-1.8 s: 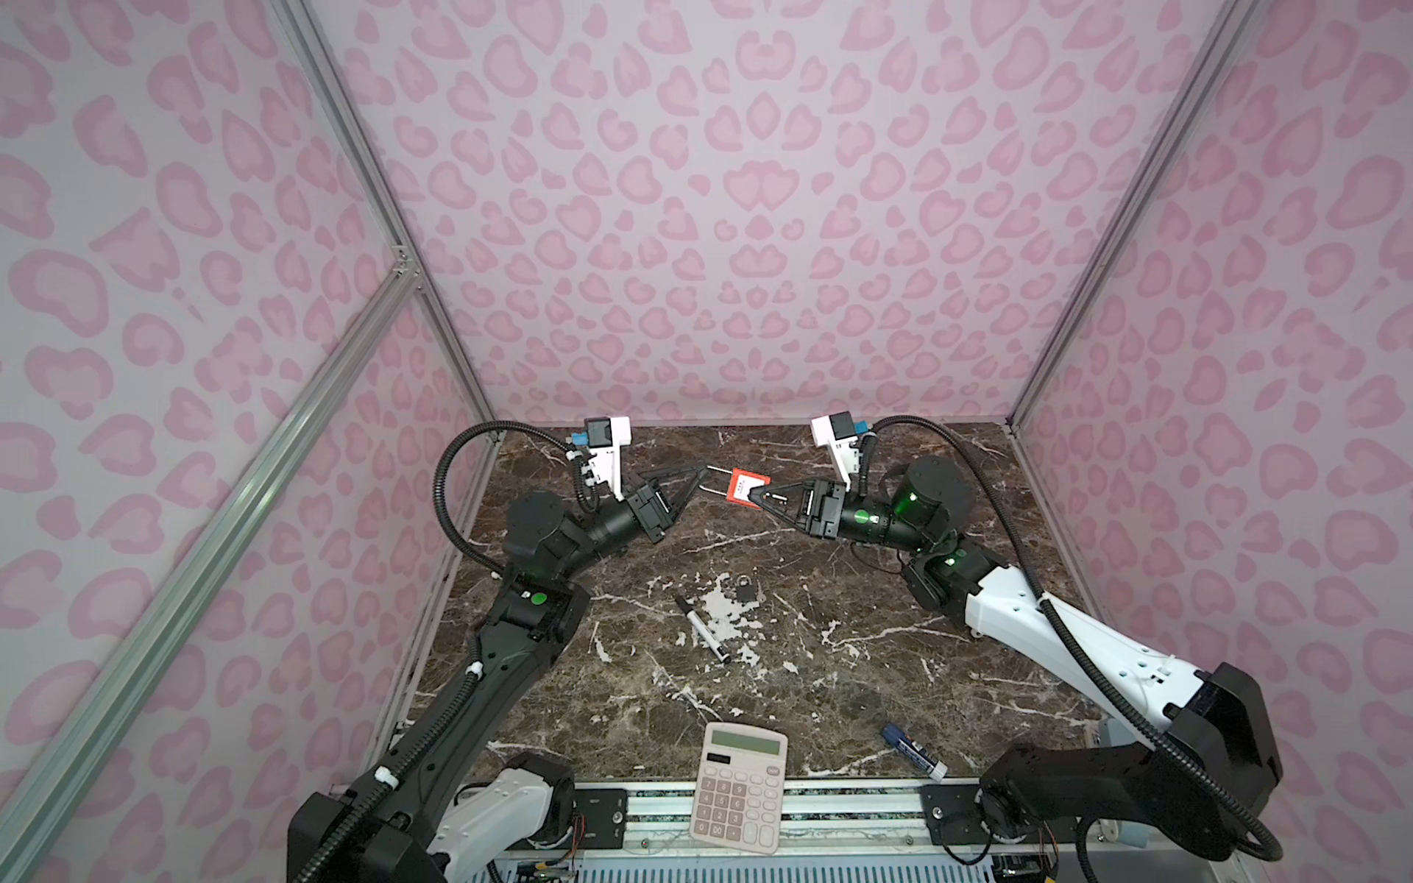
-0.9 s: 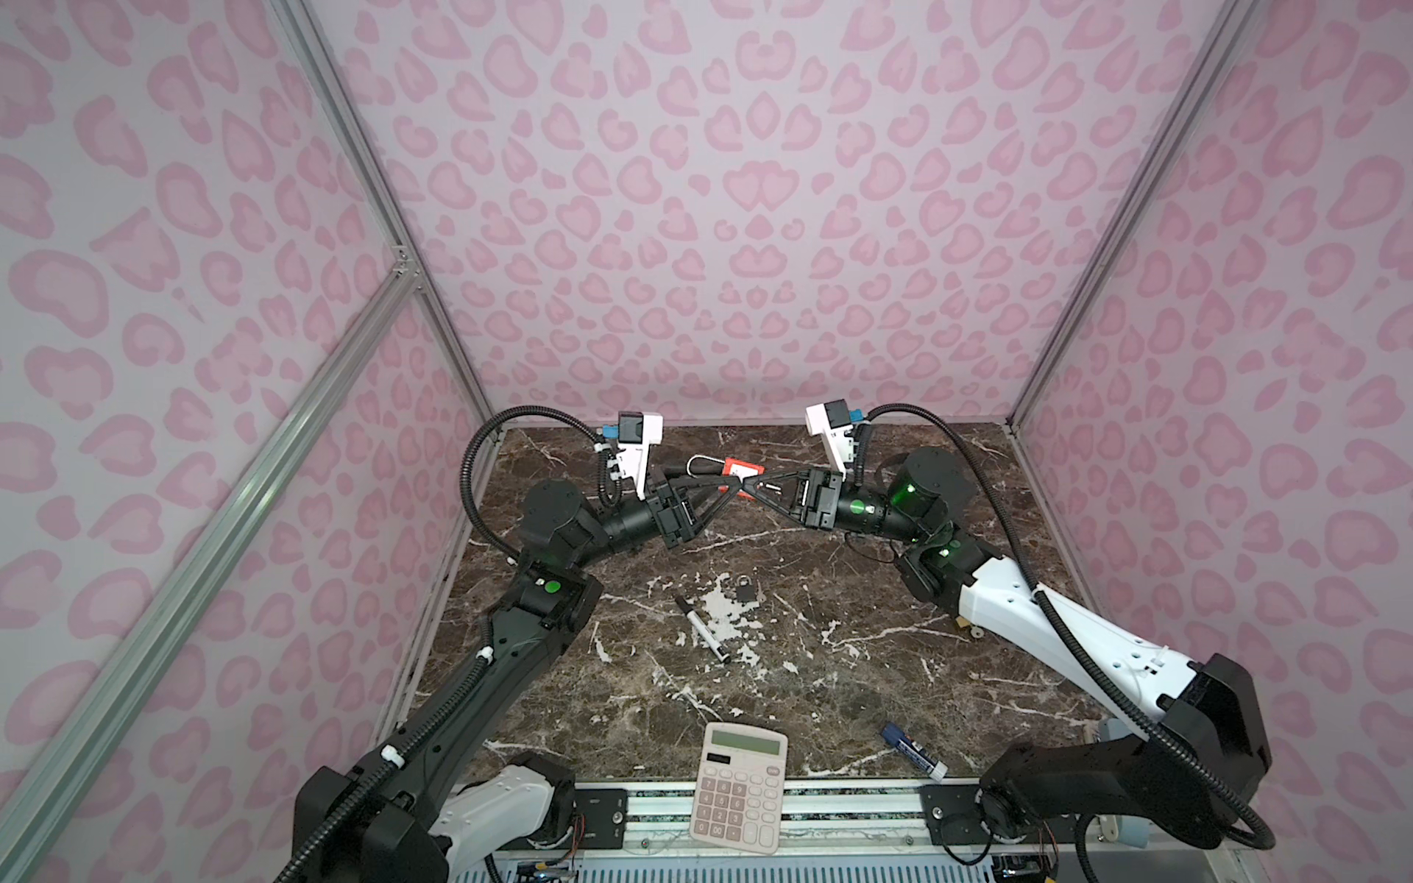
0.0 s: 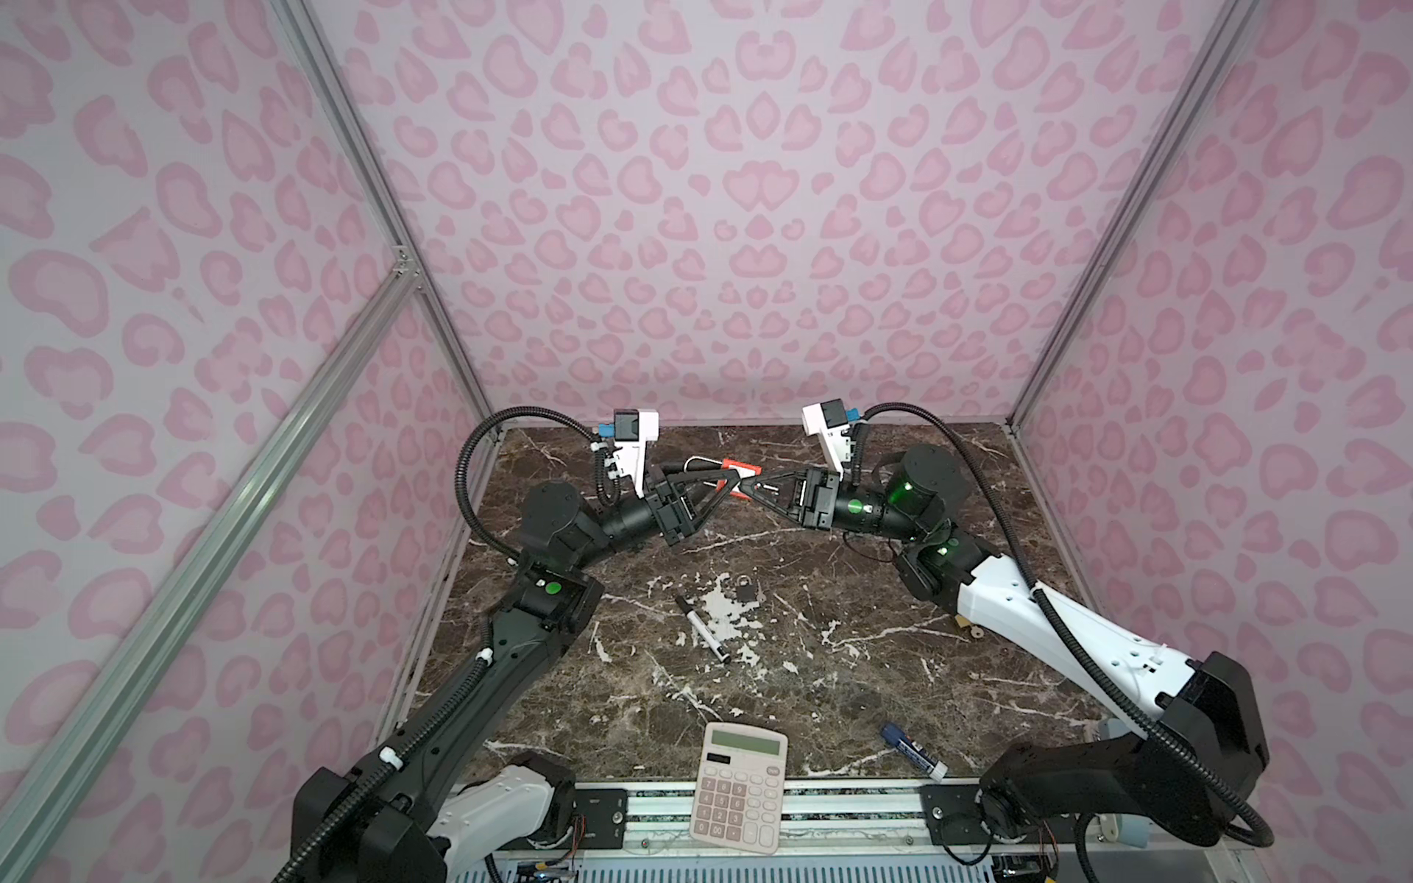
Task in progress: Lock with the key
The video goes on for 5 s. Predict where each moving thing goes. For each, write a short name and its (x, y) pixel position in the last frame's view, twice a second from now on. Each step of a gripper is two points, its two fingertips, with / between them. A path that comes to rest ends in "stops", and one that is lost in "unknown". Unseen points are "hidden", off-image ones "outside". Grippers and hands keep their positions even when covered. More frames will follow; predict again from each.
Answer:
robot's right gripper: (742, 484)/(742, 484) (742, 486)/(742, 485) (767, 481)/(767, 482) (753, 499)/(761, 496) (806, 497)/(821, 483) (799, 473)/(811, 467) (764, 480)/(768, 477) (759, 481)/(759, 481) (764, 486)/(764, 486) (771, 494)/(771, 493) (771, 497)/(772, 494)

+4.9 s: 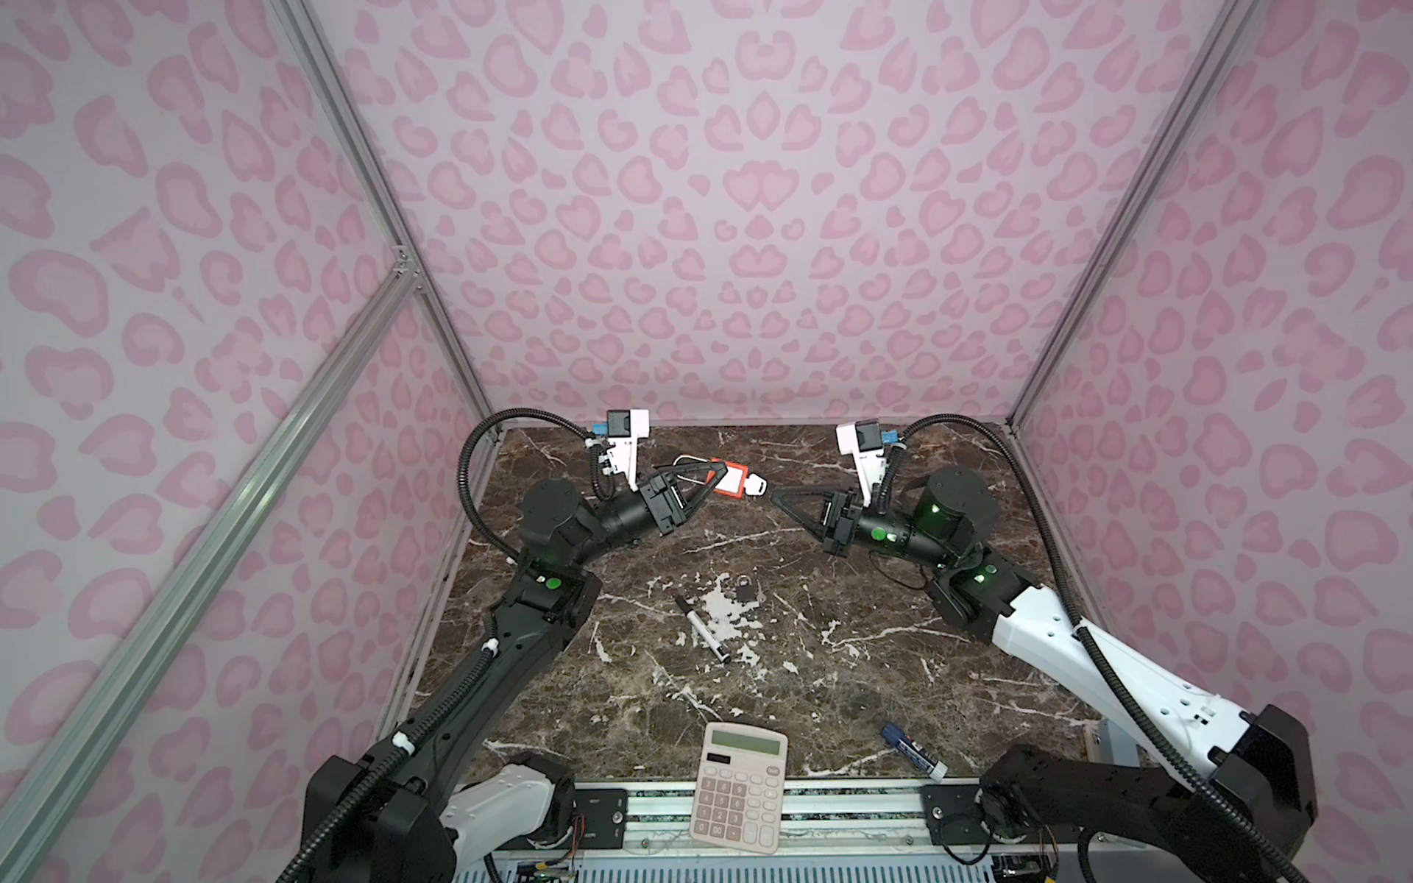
red padlock: (718, 475) (715, 475) (715, 476) (717, 481) (707, 481) (711, 485) (746, 543) (774, 565) (783, 576) stops
silver key: (755, 483) (752, 484) (751, 485) (754, 490) (768, 489) (795, 490) (847, 540) (881, 570) (879, 577) (867, 579) (859, 583)
robot's left gripper: (720, 464)/(724, 466) (719, 464)/(722, 465) (718, 464)/(721, 466) (717, 466)/(720, 468) (719, 482)/(723, 483) (710, 469)/(715, 469) (748, 536)/(755, 537) (779, 555)/(787, 558) (785, 565)/(793, 568) (791, 573)/(798, 576) (789, 577)/(797, 580)
robot's right gripper: (773, 495)/(773, 494) (767, 488)/(771, 482) (751, 483)/(752, 481) (749, 482)/(749, 482) (770, 499)/(770, 499) (801, 487)/(801, 487) (858, 542)/(858, 542) (884, 572)/(885, 573) (879, 579)/(880, 579) (864, 580)/(865, 580) (856, 582)/(857, 583)

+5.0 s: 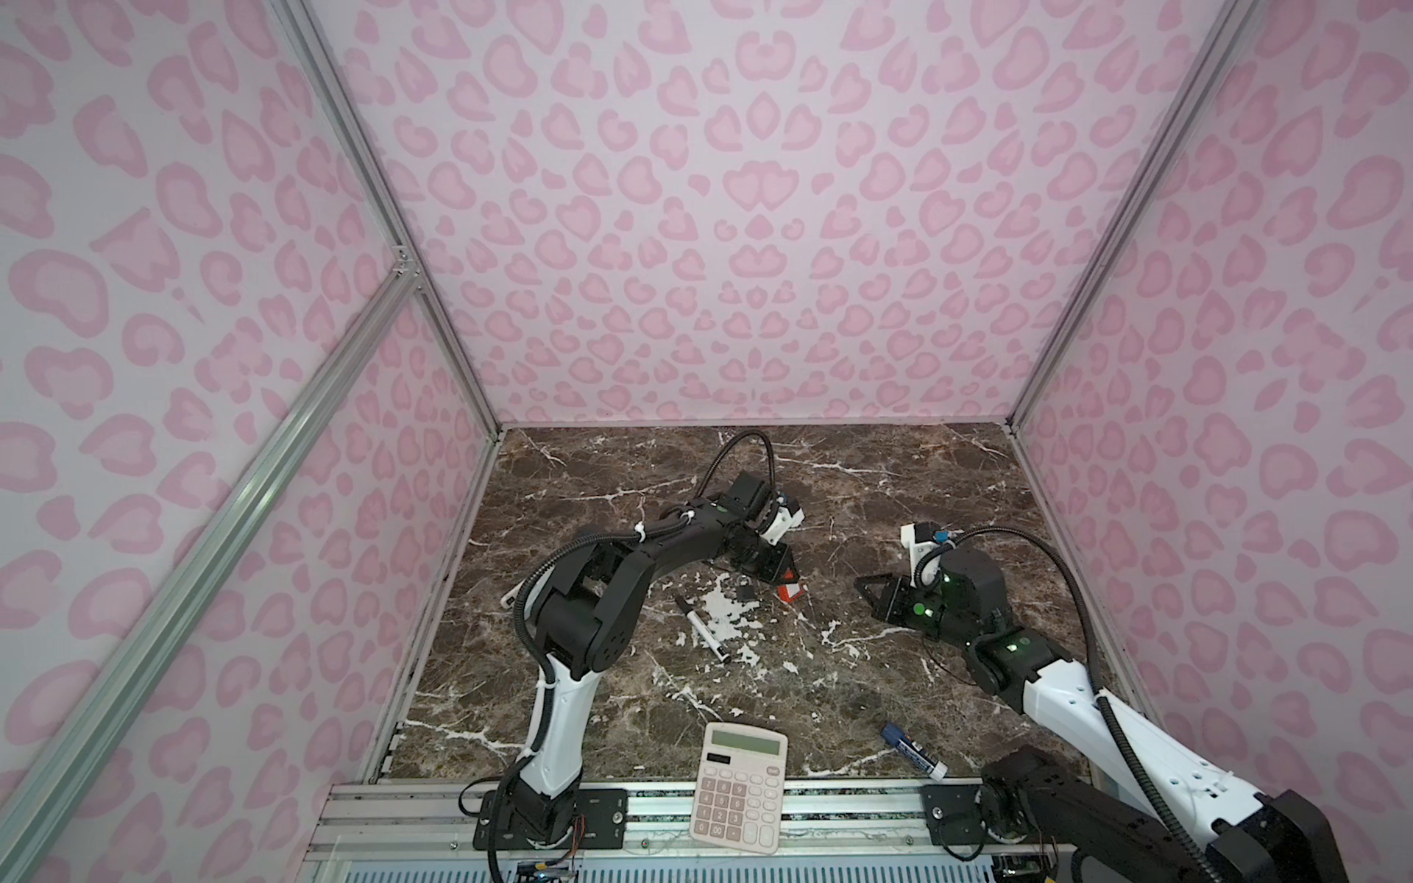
robot's left gripper: (790, 576)/(797, 579) (785, 578)/(797, 583) (785, 570)/(803, 577) (791, 558)/(810, 564) (797, 559)/(816, 566) (787, 549)/(811, 558) (777, 544)/(801, 555) (772, 551)/(794, 563) (769, 557)/(790, 569) (769, 552)/(792, 565) (765, 530)/(791, 542)

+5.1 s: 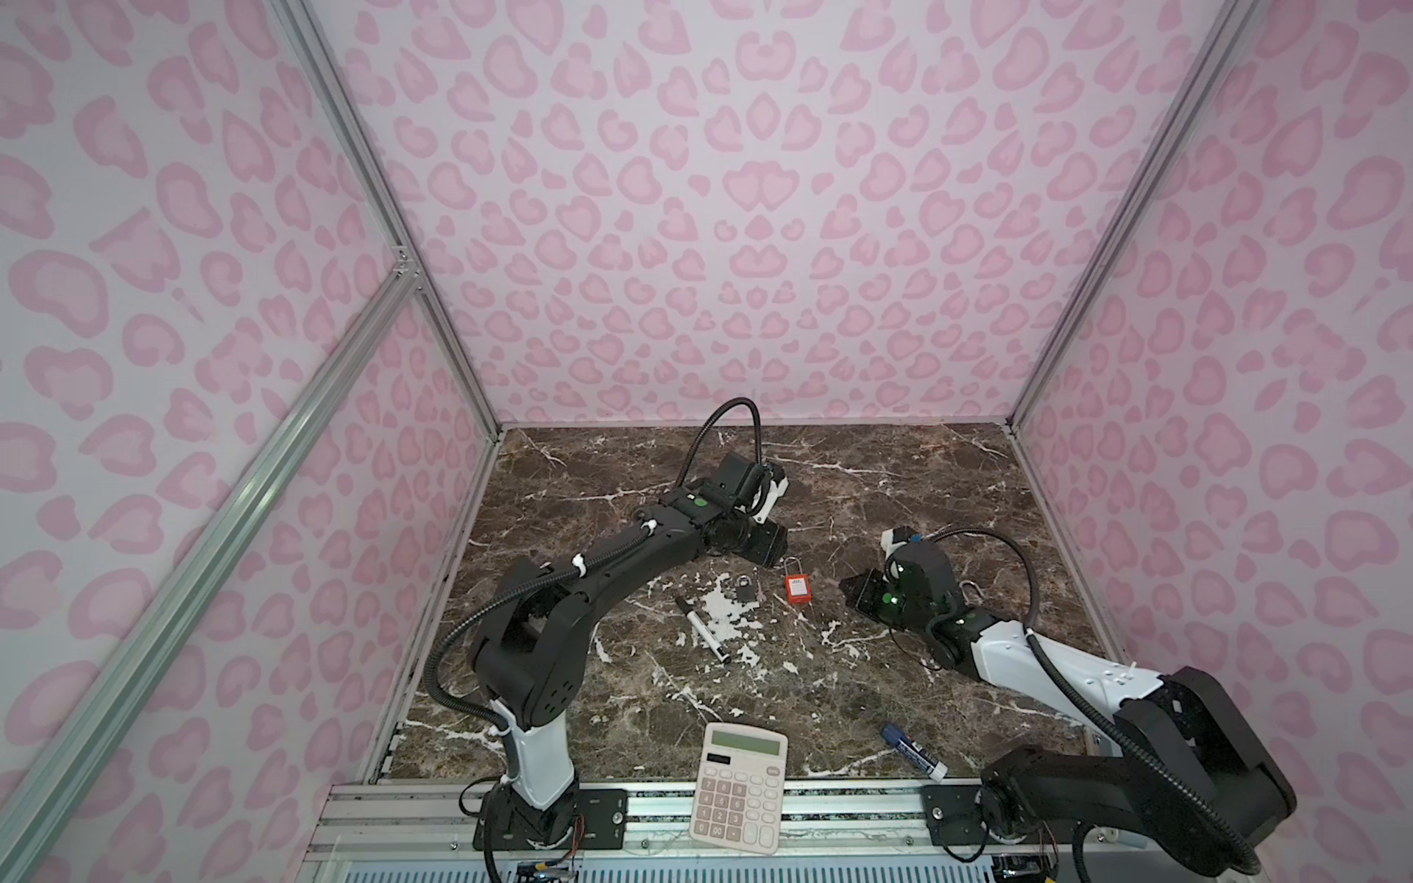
silver key: (841, 583) (828, 576) (820, 576) (814, 578) stops
robot's left gripper: (758, 537)/(785, 549) (745, 553)/(773, 563) (735, 568)/(763, 577) (737, 567)/(765, 576) (736, 570)/(764, 579) (736, 569)/(765, 578) (747, 569)/(775, 578) stops
robot's right gripper: (842, 585)/(842, 585) (826, 573)/(827, 574) (823, 577)/(824, 578) (814, 575)/(834, 591) (810, 575)/(828, 589) (835, 563)/(856, 578) (945, 580)/(983, 603) (949, 595)/(991, 617) (931, 599)/(972, 617) (926, 610)/(961, 618) (932, 612)/(956, 616)

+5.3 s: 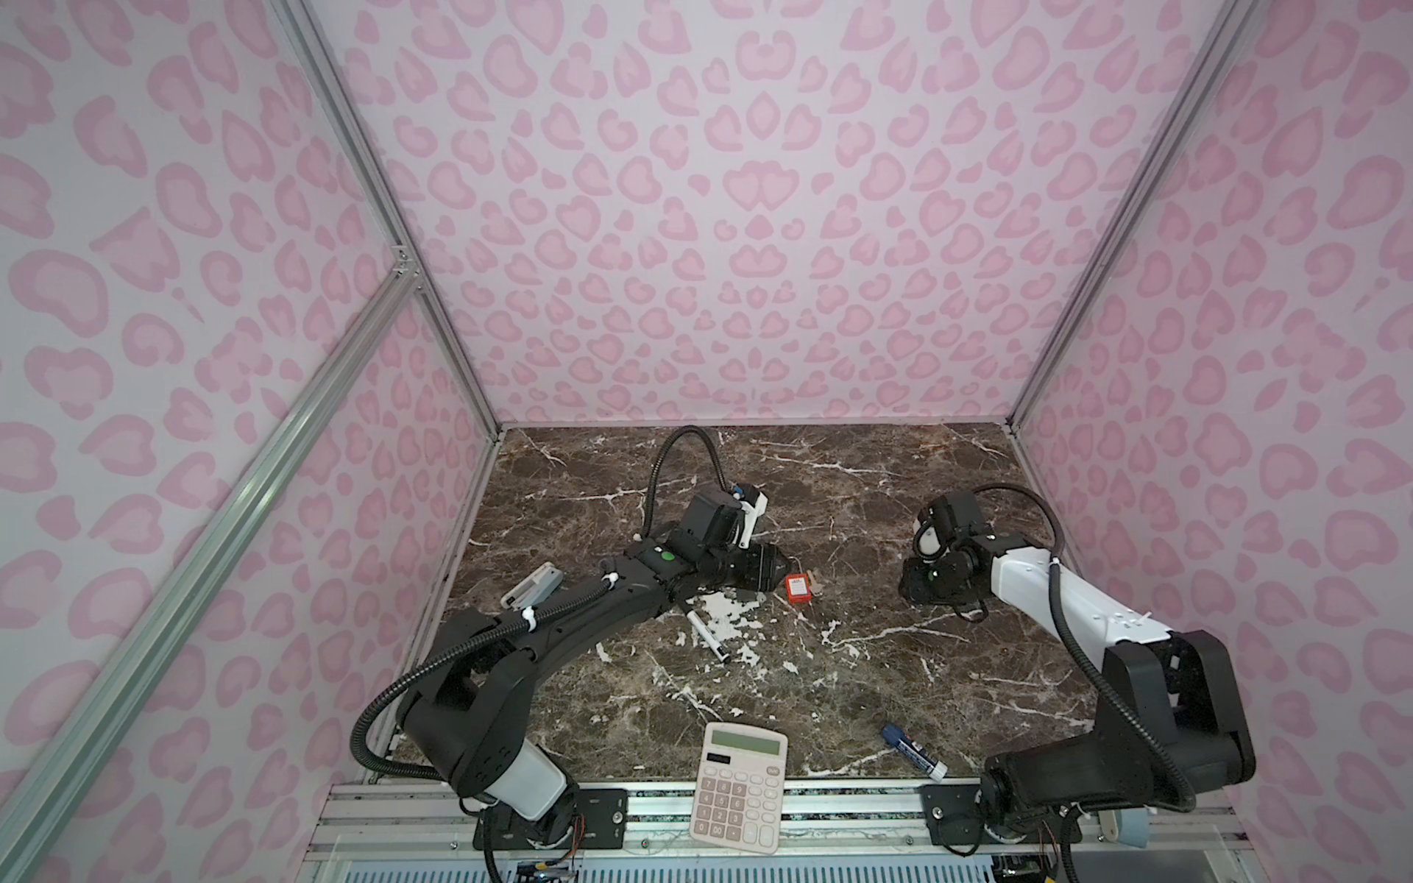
brass padlock: hidden hidden hidden hidden hidden (799, 531) (772, 477) (768, 451) (766, 452) (764, 452) (778, 472)
robot's left gripper: (763, 562)/(791, 567) (793, 554)/(817, 553) (805, 555)/(827, 554) (810, 554)/(823, 553) (818, 548)/(825, 548) (806, 528)/(812, 527) (766, 456)/(768, 453) (765, 441)/(765, 439) (764, 442)/(764, 440) (762, 446)/(762, 441) (736, 449)/(739, 443)
robot's right gripper: (902, 591)/(926, 592) (834, 581)/(855, 575) (810, 576)/(830, 568) (800, 575)/(820, 565) (801, 570)/(824, 557) (823, 542)/(854, 528) (826, 486)/(841, 490) (791, 464)/(797, 472) (768, 455)/(769, 459) (766, 458)/(766, 460) (784, 474)/(786, 475)

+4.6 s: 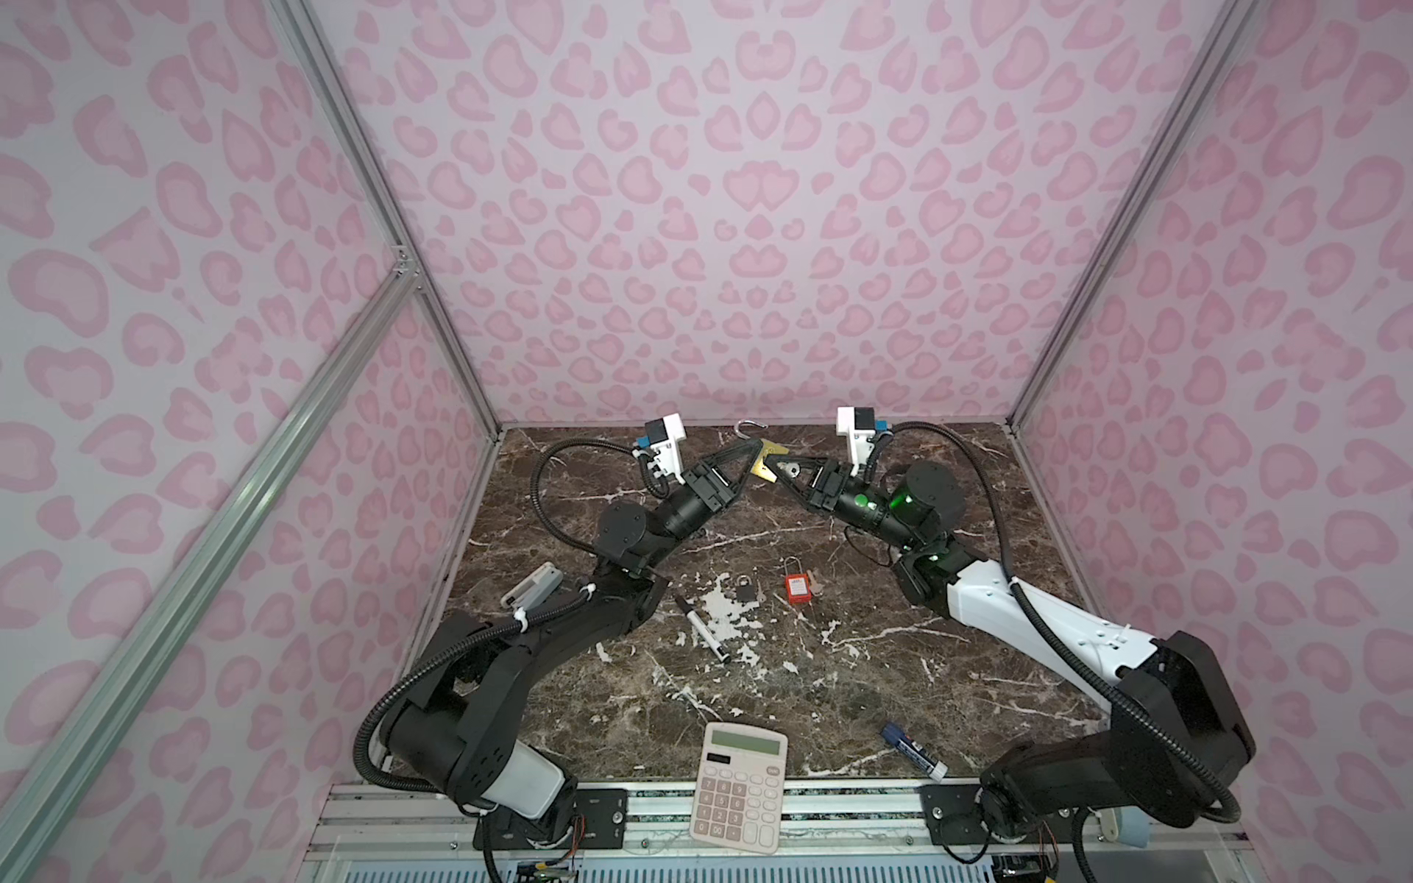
brass padlock: (764, 453) (782, 477) (766, 494) (765, 489) (772, 478) (775, 472) (769, 465) (762, 459) (758, 457) (756, 462) (755, 468)
round-headed silver key: (788, 468) (808, 490) (793, 505) (793, 497) (800, 485) (804, 479) (798, 473) (791, 468) stops
robot's right gripper: (768, 459)/(769, 460) (784, 483)/(786, 484) (770, 498)/(772, 499) (771, 493)/(773, 493) (777, 477)/(778, 478) (780, 474)/(782, 475) (774, 468)/(775, 470) (764, 460)/(765, 461) (760, 460)/(761, 462) (752, 450)/(752, 452) (767, 467)/(767, 469)

